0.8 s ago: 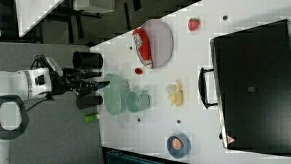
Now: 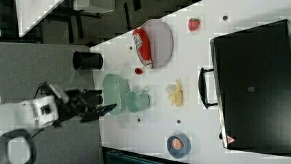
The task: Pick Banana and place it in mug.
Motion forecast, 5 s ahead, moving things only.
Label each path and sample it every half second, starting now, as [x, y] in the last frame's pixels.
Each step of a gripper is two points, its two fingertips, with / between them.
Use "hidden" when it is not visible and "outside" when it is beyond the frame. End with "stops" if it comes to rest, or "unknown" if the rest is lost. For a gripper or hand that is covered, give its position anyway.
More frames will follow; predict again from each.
yellow peeled banana toy: [176, 94] [176, 94] [176, 94] [176, 94] [176, 94] [167, 89] [133, 88] [113, 95] [105, 103] [117, 103] [128, 103]
black robot gripper: [116, 105]/[103, 92] [143, 95]/[129, 92] [168, 86]/[154, 92] [176, 90]/[165, 96] [181, 94]/[172, 100] [171, 90]/[165, 94] [138, 88]/[130, 91] [118, 97]/[111, 99] [109, 107]/[103, 107] [120, 107]/[115, 107] [128, 107]/[122, 106]

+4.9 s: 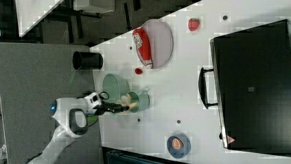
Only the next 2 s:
yellow peeled banana toy: [127, 104] [131, 103] [134, 101] stops
black robot gripper: [129, 108]/[124, 107] [124, 106]/[116, 102] [118, 105]/[108, 97] [111, 108]/[99, 94] [105, 113]/[91, 93]

